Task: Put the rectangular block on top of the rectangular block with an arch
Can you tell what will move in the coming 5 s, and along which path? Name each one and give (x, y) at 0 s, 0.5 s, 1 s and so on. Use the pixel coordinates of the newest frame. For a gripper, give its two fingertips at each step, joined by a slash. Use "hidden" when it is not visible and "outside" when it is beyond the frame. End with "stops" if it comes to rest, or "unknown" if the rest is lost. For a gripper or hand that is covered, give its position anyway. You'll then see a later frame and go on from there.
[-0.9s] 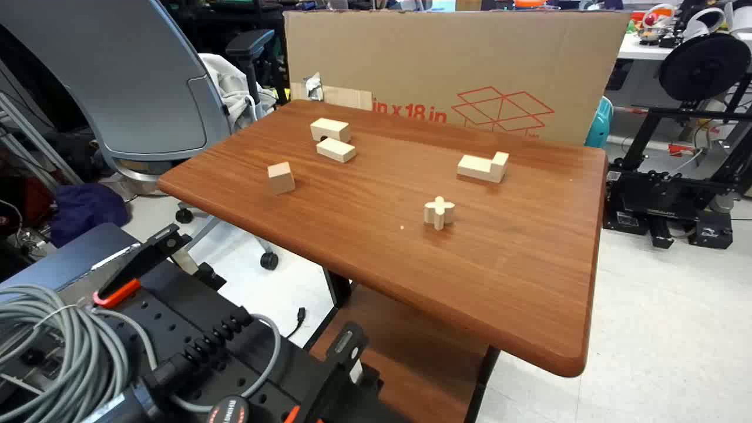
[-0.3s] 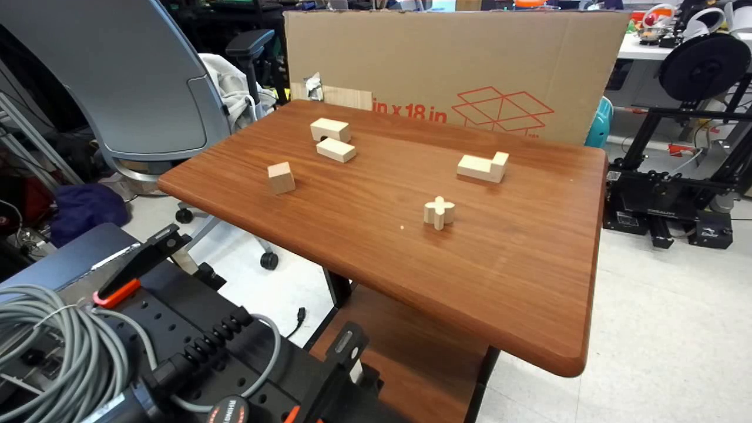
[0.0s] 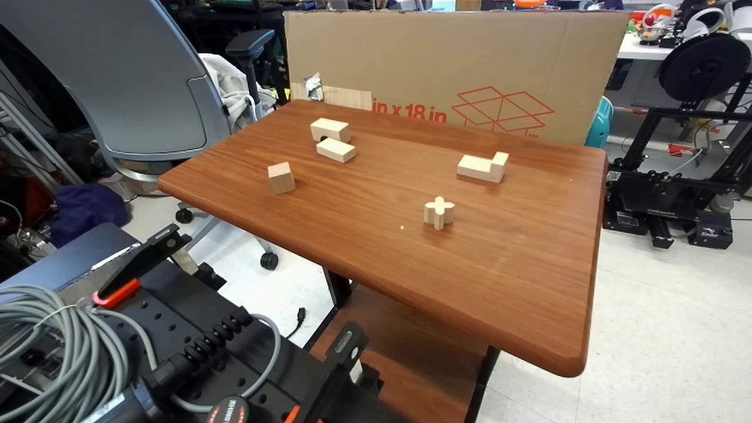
rectangular wooden block: (336, 150) (336, 150) (336, 150) (336, 150) (336, 150) (336, 150) (336, 150) (336, 150) (332, 139) (327, 128) (319, 105)
gripper: outside outside outside (331, 41)/(276, 27) (341, 95)/(293, 82) (350, 136)/(303, 126) (350, 148)/(306, 136) (359, 156)/(317, 144) (353, 164)/(321, 155) (350, 167)/(321, 159) (336, 107)/(303, 101)

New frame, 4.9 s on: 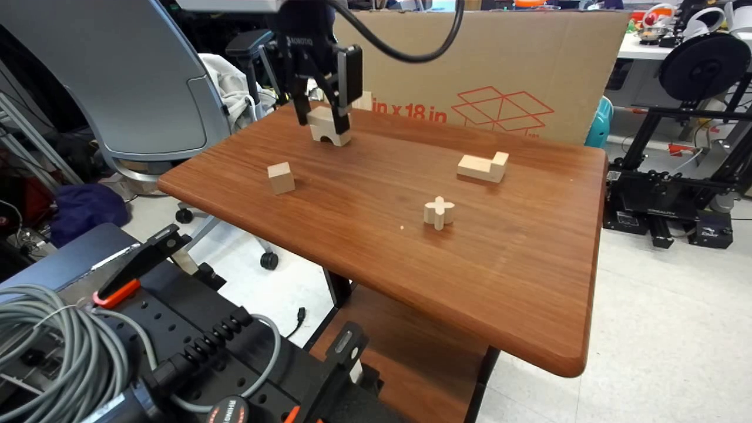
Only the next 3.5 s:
rectangular wooden block: (324, 120) (306, 64) (310, 79) (316, 100) (320, 111) (324, 115) (325, 120) (328, 121)
gripper: (342, 132)/(309, 124) (322, 72)/(289, 68) (326, 85)/(294, 81) (335, 113)/(303, 108) (337, 121)/(306, 117) (341, 123)/(310, 119) (340, 129)/(311, 125) (346, 119)/(303, 113)

